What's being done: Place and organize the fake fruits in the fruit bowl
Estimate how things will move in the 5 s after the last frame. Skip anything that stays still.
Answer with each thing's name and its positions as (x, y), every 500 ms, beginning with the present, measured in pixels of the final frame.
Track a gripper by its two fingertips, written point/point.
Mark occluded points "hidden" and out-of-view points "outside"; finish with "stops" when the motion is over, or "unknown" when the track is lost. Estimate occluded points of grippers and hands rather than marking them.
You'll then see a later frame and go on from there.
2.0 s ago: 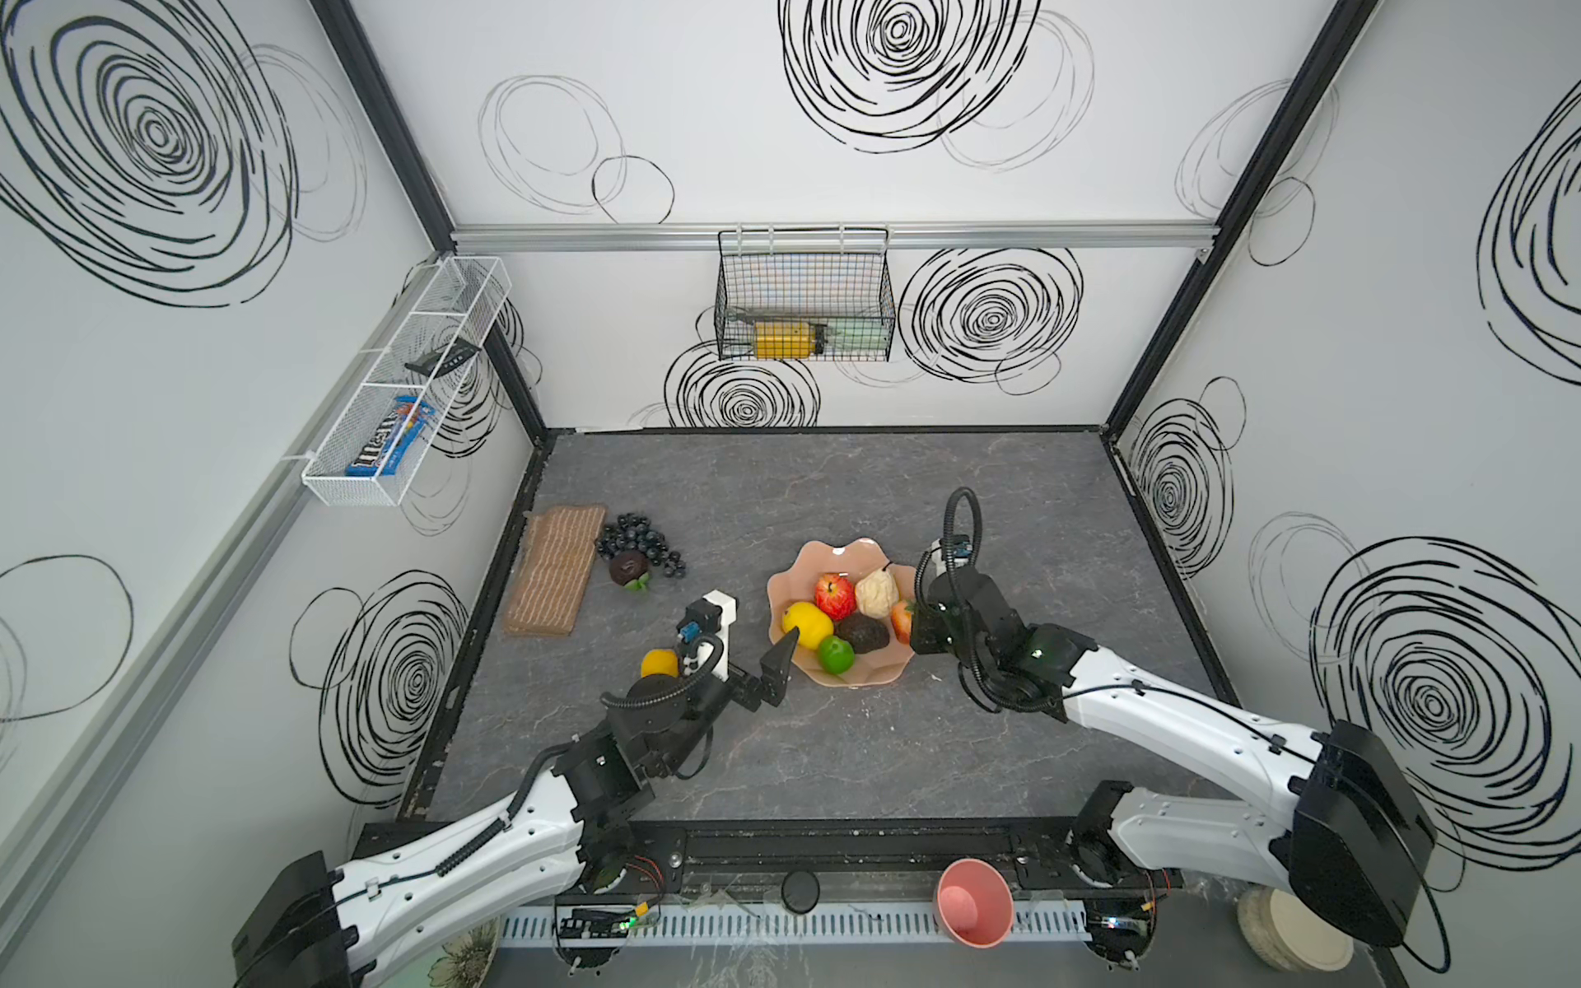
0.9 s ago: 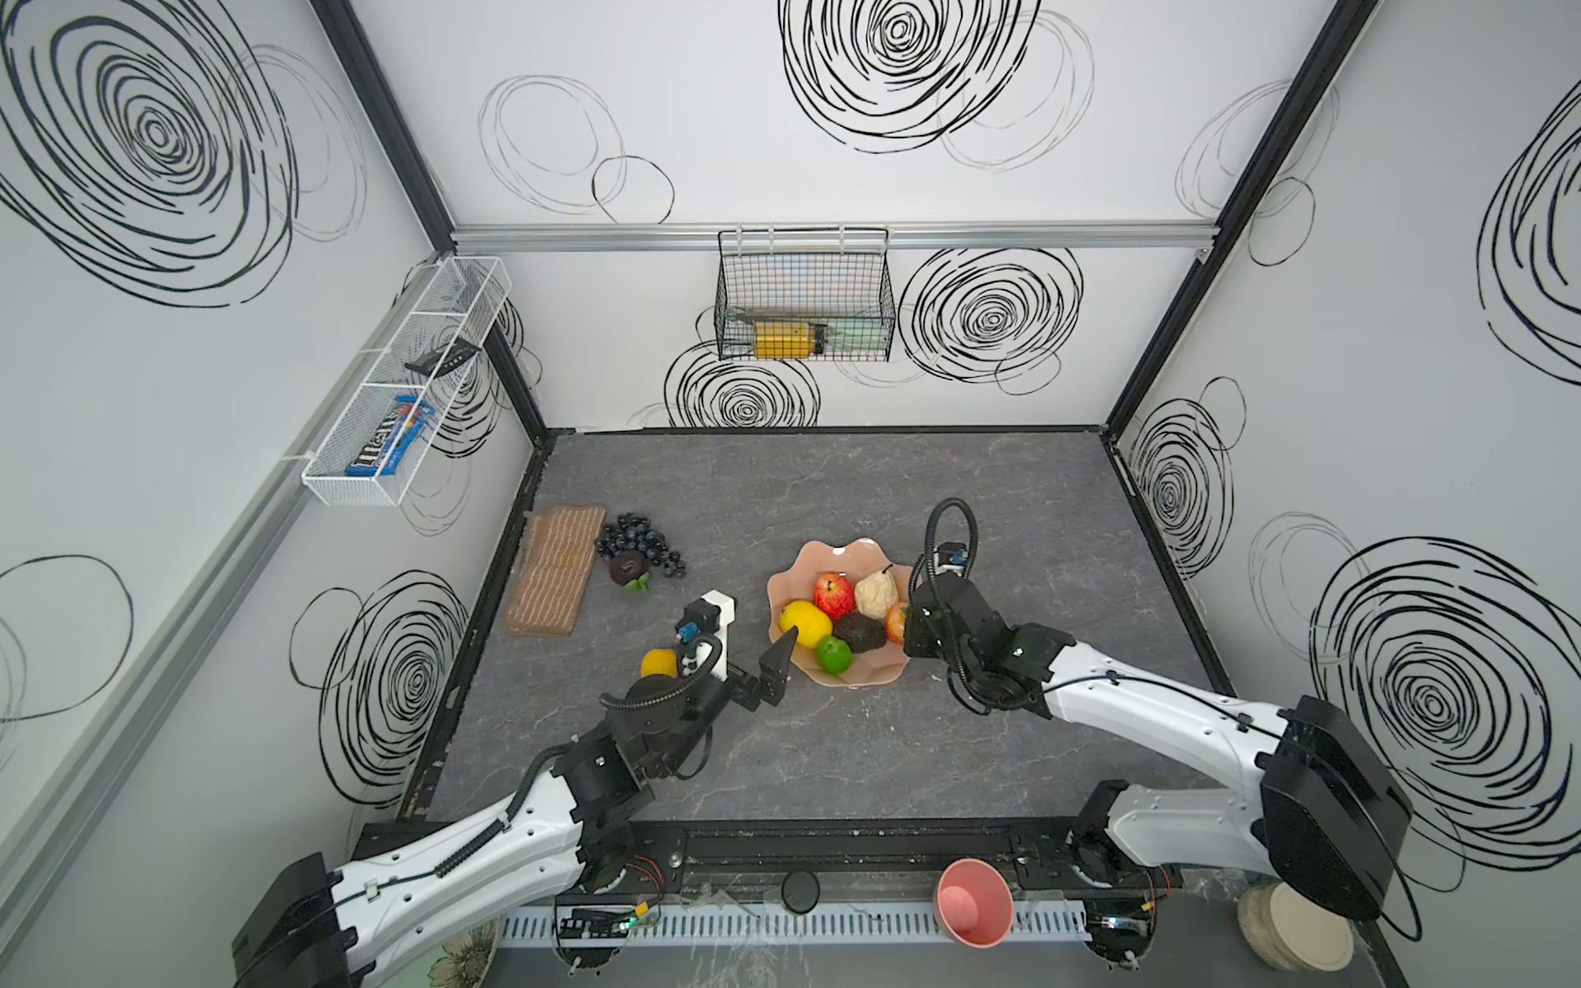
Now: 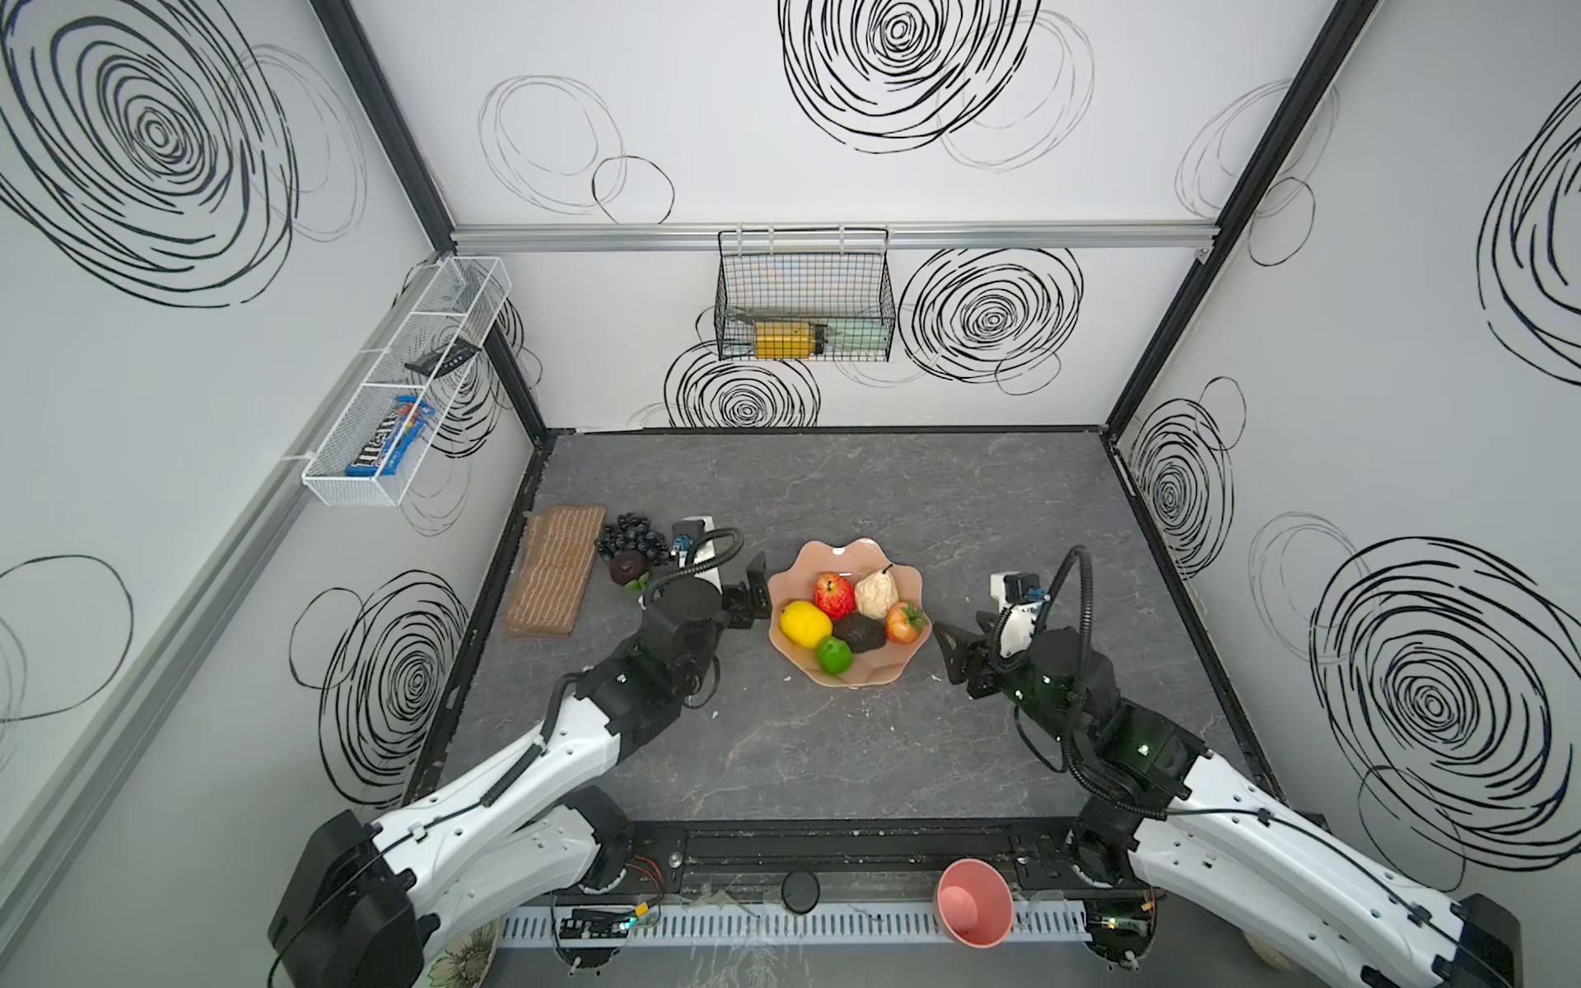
dark purple mangosteen with green leaves: (630, 571) hidden hidden hidden hidden hidden hidden (776, 598) (794, 611) (812, 625) (817, 627)
robot's left gripper: (700, 555)/(762, 554) (614, 571)/(671, 547) (606, 576)/(651, 552) (610, 574)/(644, 554) (612, 578)/(645, 558) (612, 580)/(640, 560) (649, 569)/(670, 547) (764, 603)/(778, 585) (794, 621)/(805, 603) (804, 631)/(815, 613) (809, 634)/(821, 617)
robot's right gripper: (934, 626)/(974, 616) (925, 663)/(963, 650) (923, 657)/(960, 642) (921, 658)/(959, 644) (921, 658)/(959, 643) (921, 658)/(958, 643) (921, 655)/(957, 639) (873, 655)/(902, 640) (839, 657)/(856, 649) (825, 656)/(837, 650) (828, 655)/(833, 652)

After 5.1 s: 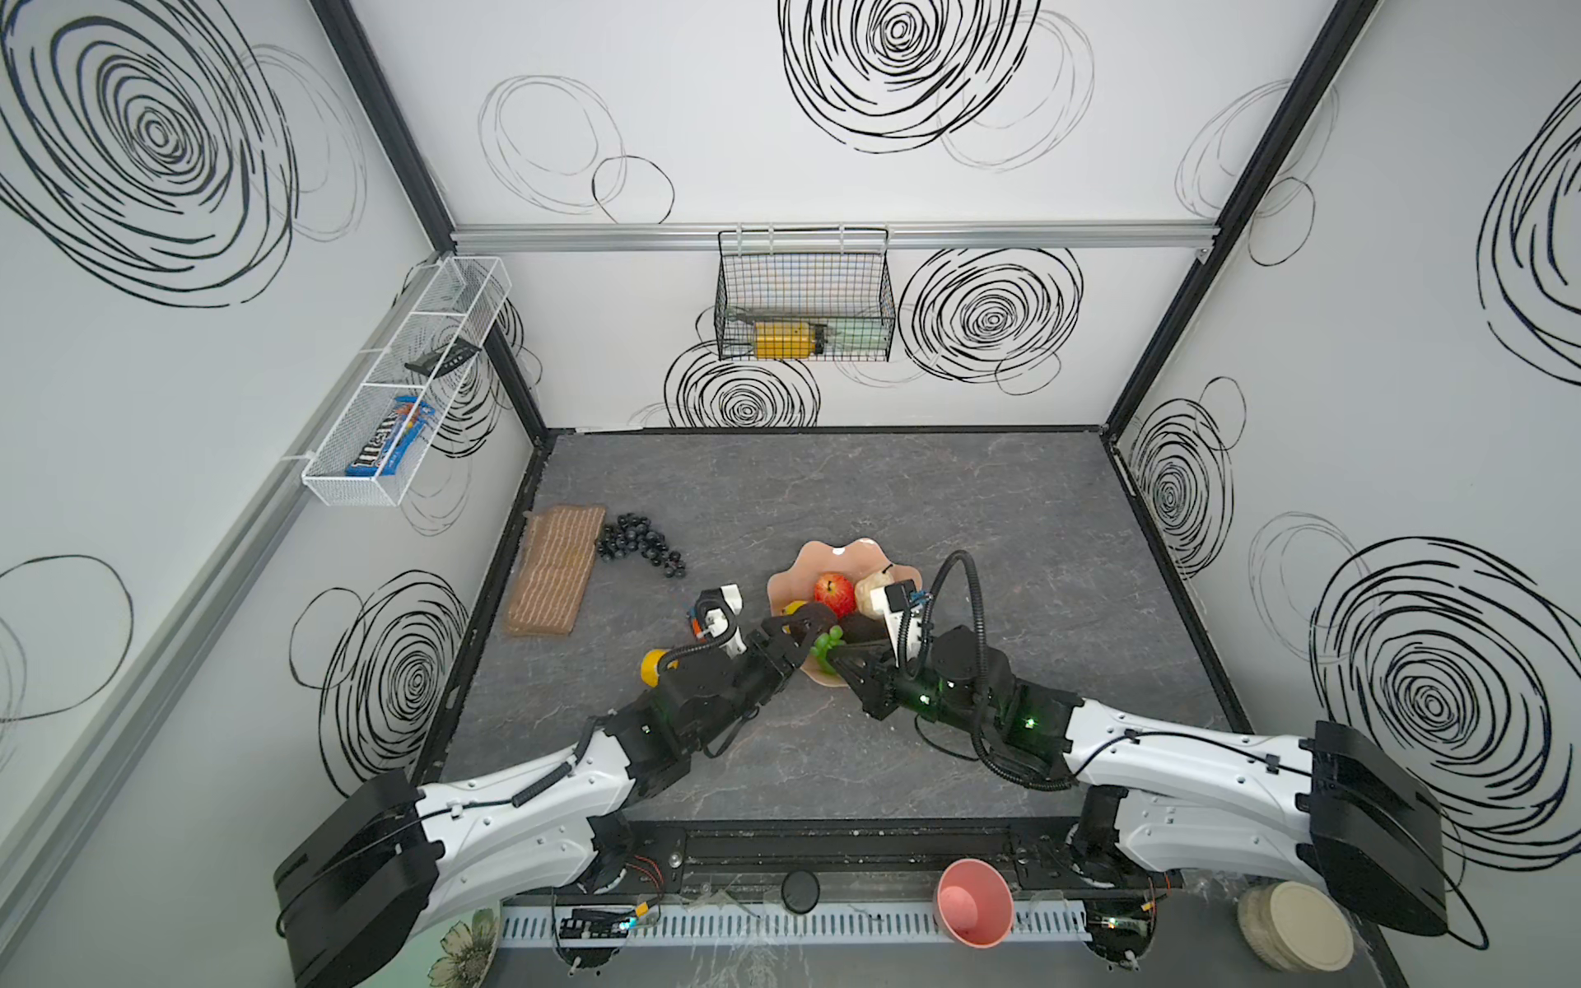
dark purple mangosteen with green leaves: (818, 627) (825, 613) (859, 568) (867, 598) (873, 645) stops
robot's left gripper: (809, 634)/(821, 617) (789, 631)/(810, 602) (675, 603)/(718, 583) (663, 620)/(711, 605) (664, 619)/(711, 604) (665, 618)/(712, 605) (664, 618)/(712, 605) (655, 624)/(704, 607) (621, 640)/(677, 613) (626, 667)/(676, 639) (640, 669)/(677, 648)
robot's right gripper: (828, 655)/(832, 653) (836, 636)/(839, 635) (864, 580)/(866, 580) (870, 623)/(872, 623) (882, 672)/(885, 672) (874, 671)/(876, 671) (866, 666)/(880, 664) (874, 632)/(912, 624) (923, 640)/(966, 631) stops

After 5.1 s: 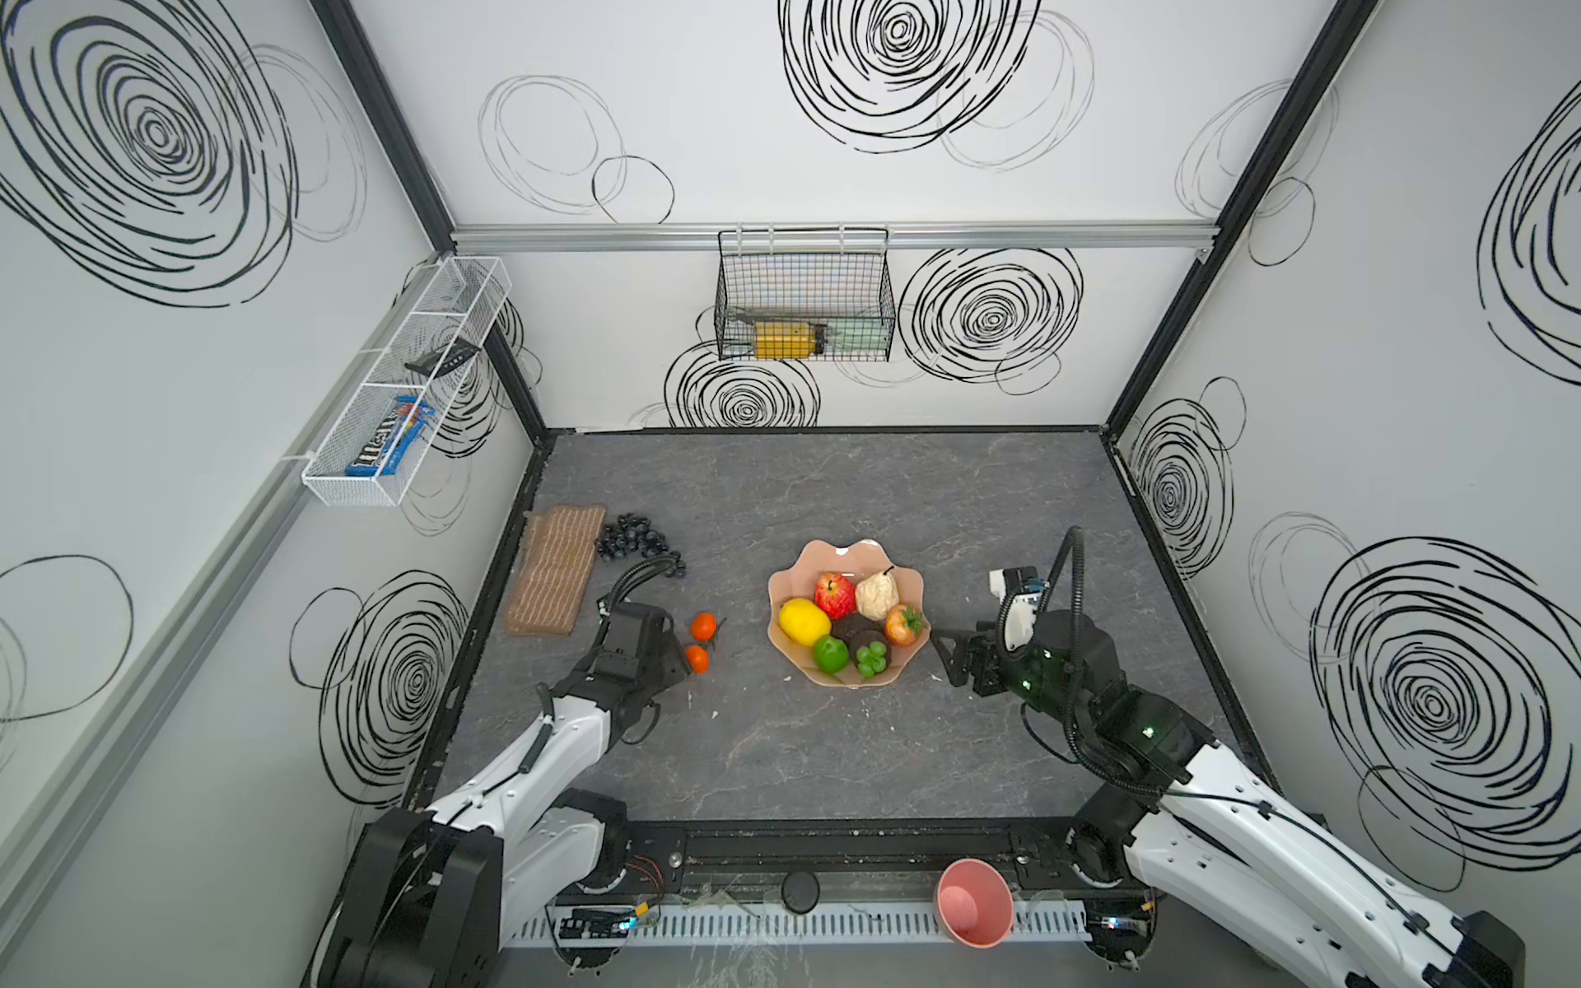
round yellow-orange fruit: hidden hidden (734, 613) (791, 624) (850, 644) (867, 664) (874, 665) (871, 654) (871, 621) (872, 590) hidden
robot's left gripper: (643, 668)/(677, 649) (648, 663)/(675, 647) (661, 621)/(688, 610) (813, 614)/(838, 628) (841, 624)/(862, 645) (859, 642)/(879, 670) (865, 643)/(887, 674) (858, 634)/(887, 671) (805, 613)/(854, 665) (699, 601)/(755, 618) (699, 605)/(754, 619)
robot's right gripper: (932, 632)/(976, 625) (933, 631)/(977, 625) (930, 633)/(972, 628) (915, 626)/(947, 623) (889, 639)/(911, 633) (862, 659)/(888, 657) (857, 661)/(877, 662) (854, 650)/(869, 651) (856, 602)/(877, 599) (839, 568)/(864, 562) (813, 544)/(838, 536)

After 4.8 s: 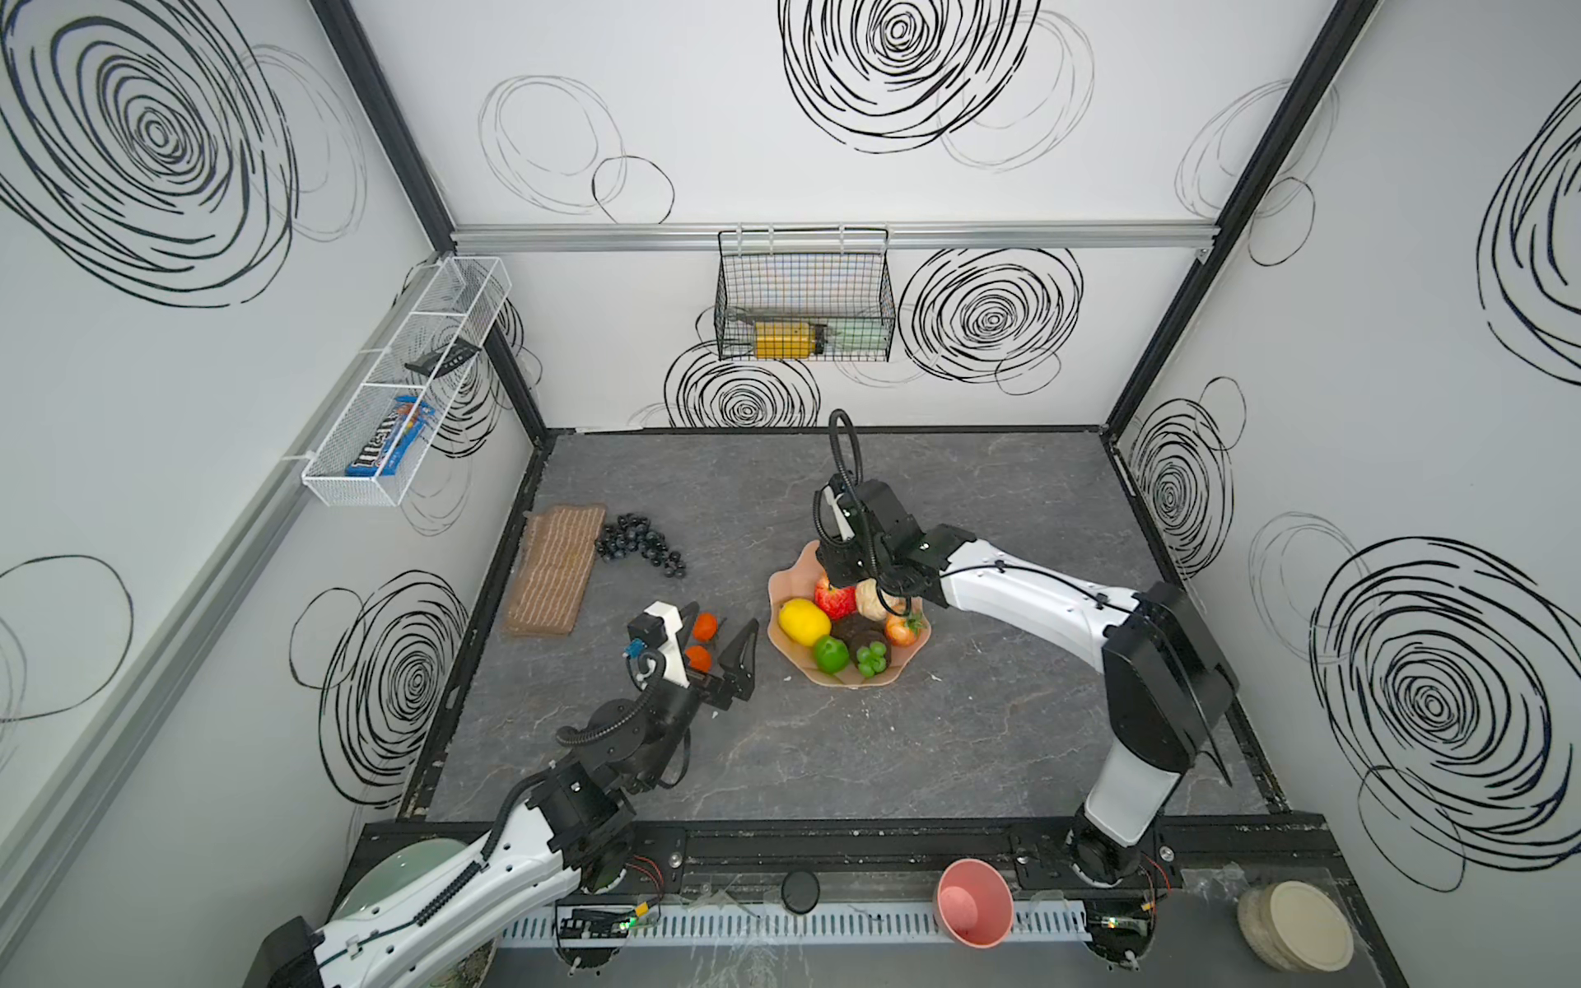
robot's left gripper: (698, 604)/(754, 619) (699, 605)/(755, 620) (701, 606)/(757, 621) (701, 606)/(757, 621) (701, 606)/(757, 621) (692, 607)/(748, 615) (672, 612)/(732, 600) (665, 633)/(722, 619) (671, 649)/(716, 633) (689, 627)/(727, 613) (691, 625)/(721, 612)
robot's right gripper: (821, 553)/(845, 545) (811, 554)/(835, 545) (797, 553)/(820, 542) (788, 570)/(814, 556) (783, 574)/(819, 555) (787, 547)/(835, 526) (874, 598)/(924, 577) (893, 631)/(939, 611) (896, 646)/(941, 625) stops

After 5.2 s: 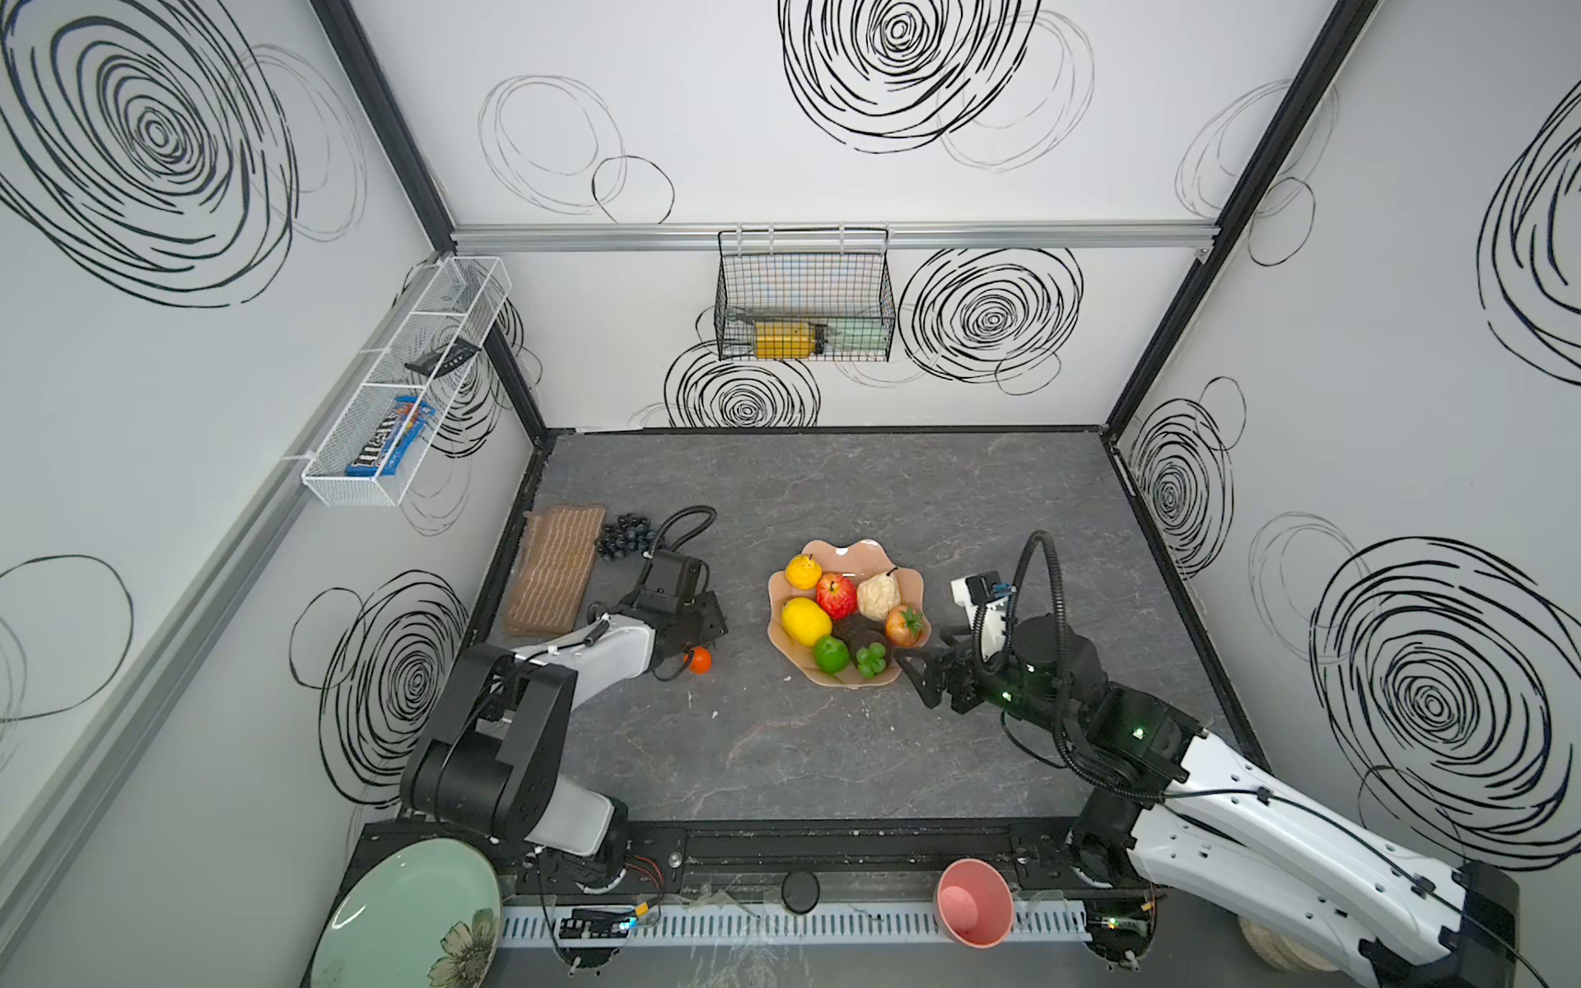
pair of small tangerines on a stem: (699, 642) (699, 642) (720, 635) (753, 636) (799, 655) (818, 667) (824, 672) (828, 669) (829, 656) (818, 648) (789, 649)
robot's left gripper: (692, 627)/(720, 614) (697, 623)/(718, 614) (704, 619)/(724, 610) (743, 601)/(761, 600) (807, 622)/(822, 628) (817, 627)/(830, 635) (827, 636)/(841, 644) (823, 636)/(844, 648) (709, 596)/(751, 602) (668, 628)/(716, 621) (657, 626)/(703, 619)
robot's right gripper: (896, 651)/(939, 633) (896, 650)/(939, 633) (886, 649)/(924, 635) (848, 665)/(876, 640) (840, 666)/(854, 642) (838, 676)/(848, 655) (836, 673)/(843, 658) (839, 667)/(840, 665) (838, 635)/(838, 634) (824, 636)/(825, 636) (788, 641)/(789, 640)

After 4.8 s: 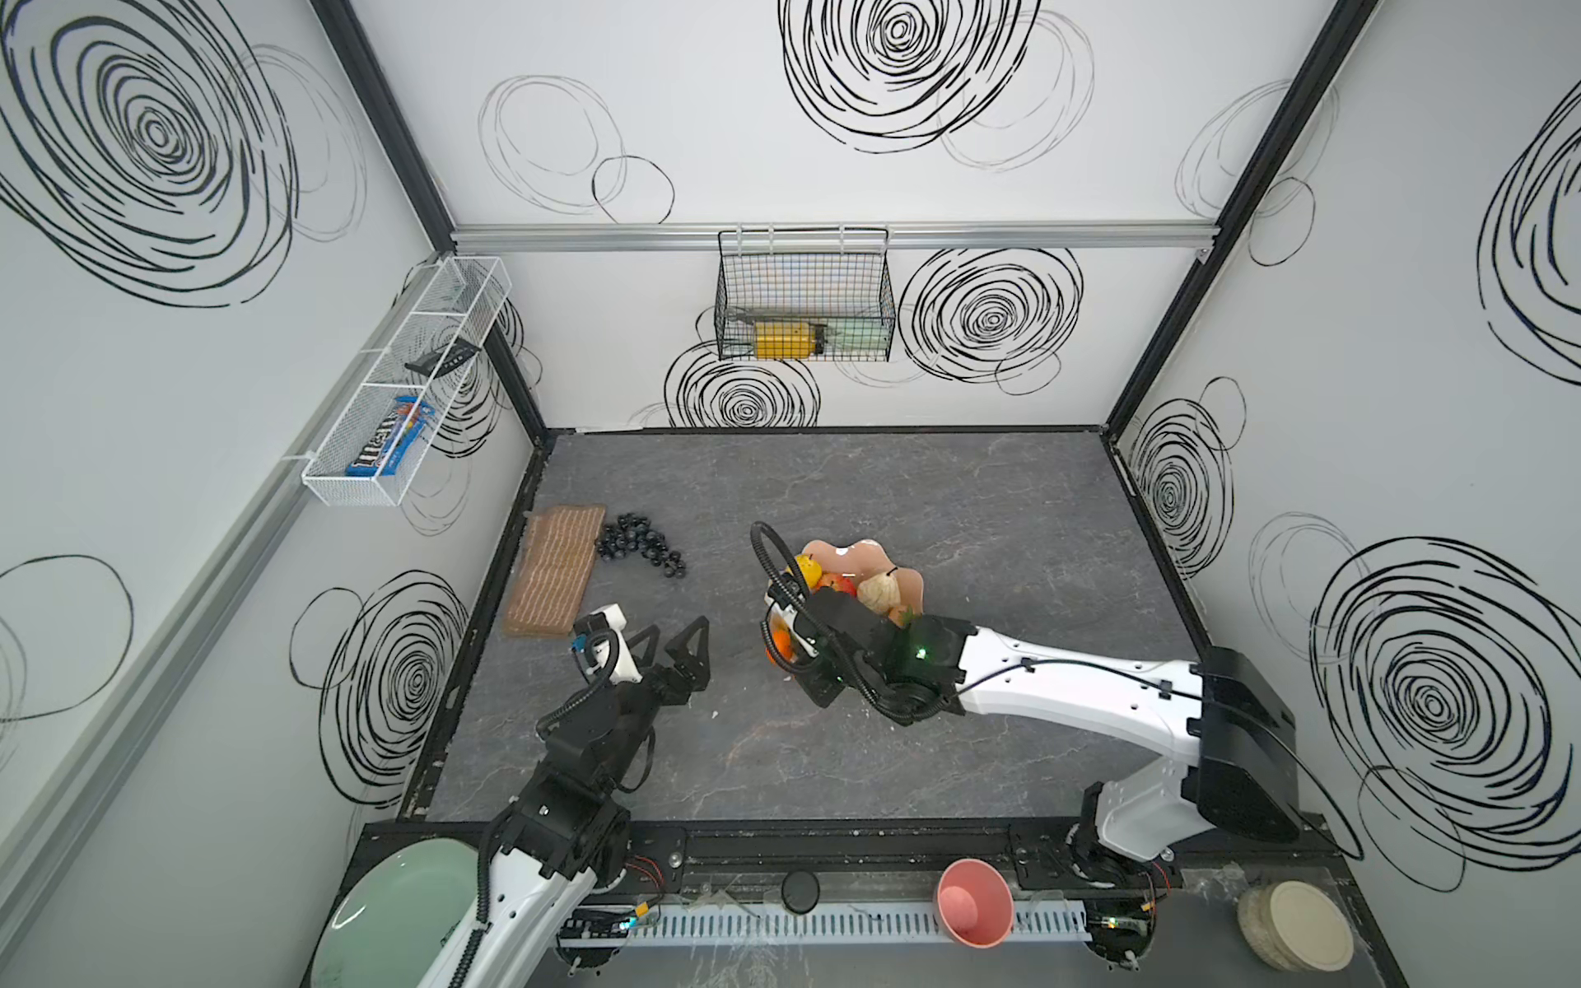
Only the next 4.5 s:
robot's left gripper: (658, 627)/(704, 619) (658, 626)/(703, 619) (658, 626)/(704, 620) (658, 626)/(704, 620) (659, 626)/(704, 620) (666, 630)/(713, 618) (654, 571)/(712, 547) (620, 556)/(669, 526) (639, 559)/(685, 533) (641, 561)/(675, 541)
robot's right gripper: (797, 648)/(798, 647) (784, 640)/(785, 639) (792, 631)/(792, 630) (790, 631)/(795, 627) (782, 637)/(801, 623) (792, 625)/(832, 600) (908, 626)/(957, 601) (916, 650)/(963, 626) (909, 660)/(957, 634) (906, 662)/(952, 636)

